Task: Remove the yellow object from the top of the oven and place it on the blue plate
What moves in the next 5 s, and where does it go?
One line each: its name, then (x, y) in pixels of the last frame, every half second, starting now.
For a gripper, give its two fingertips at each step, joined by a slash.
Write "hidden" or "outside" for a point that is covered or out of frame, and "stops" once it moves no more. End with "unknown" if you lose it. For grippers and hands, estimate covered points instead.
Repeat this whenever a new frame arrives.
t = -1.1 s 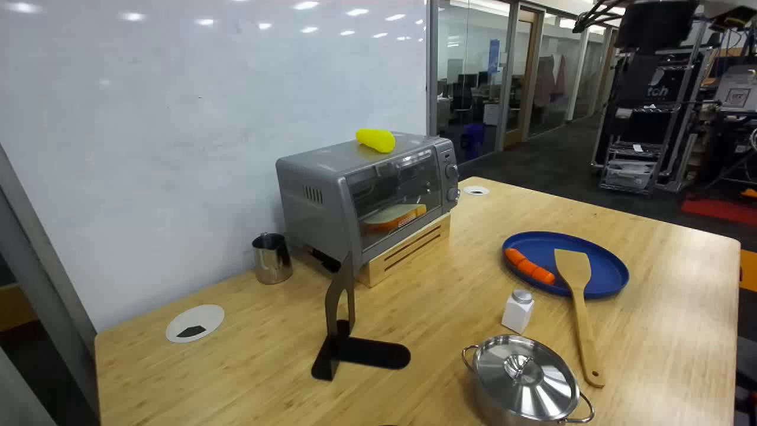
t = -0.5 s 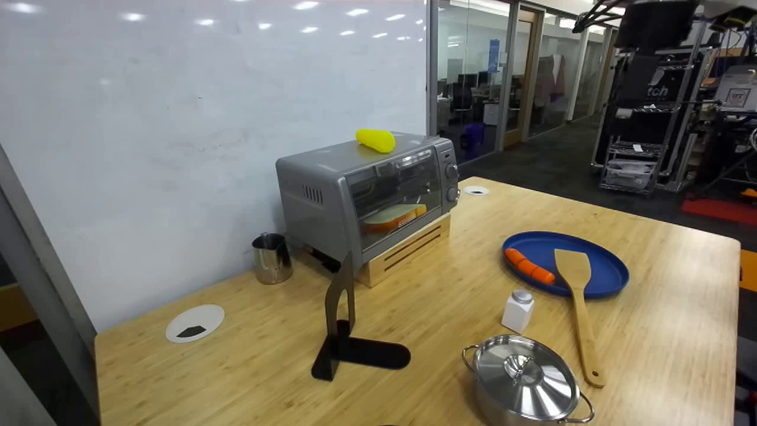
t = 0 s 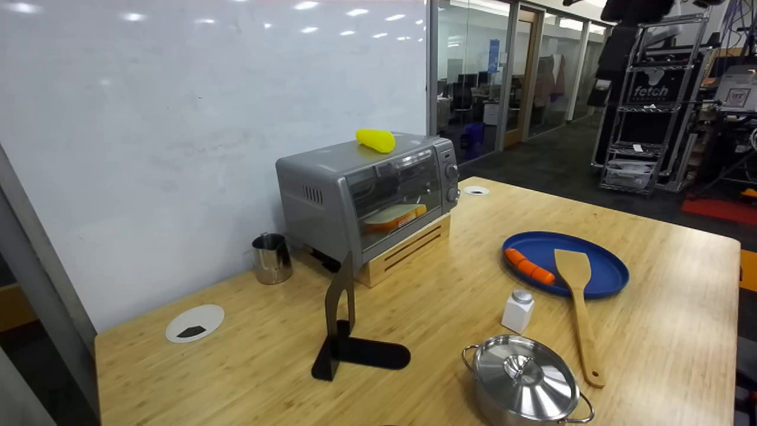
yellow toy corn cob: (376, 141) (376, 141) (376, 141) (376, 141) (376, 141) (376, 141) (376, 141) (377, 140) (377, 140) (386, 123) (443, 93)
gripper: (596, 100)/(595, 106) (529, 69)/(517, 71) (459, 57)/(432, 48) (436, 105)/(406, 101) (423, 118)/(393, 116) (416, 125)/(387, 125) (407, 131)/(378, 134) (399, 134)/(371, 138) (391, 137)/(376, 139) (396, 125)/(386, 126) (460, 87)/(452, 88)

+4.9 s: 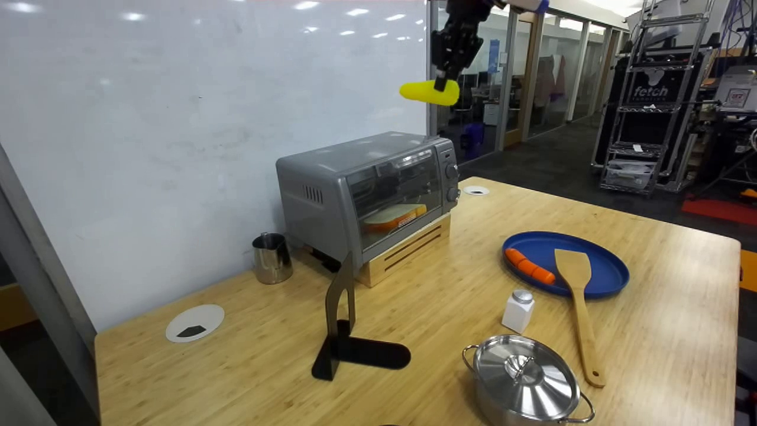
yellow toy corn cob: (431, 92) (524, 104) (610, 160) (614, 195) (598, 215) (582, 225) (573, 230) (575, 240) (582, 252) stops
gripper: (447, 89)/(439, 90) (546, 96)/(541, 98) (632, 150)/(628, 154) (637, 194)/(633, 199) (618, 211)/(618, 216) (599, 216)/(600, 223) (592, 223)/(593, 231) (591, 225)/(594, 237) (589, 193)/(591, 210) (581, 116)/(572, 125) (579, 120)/(557, 130)

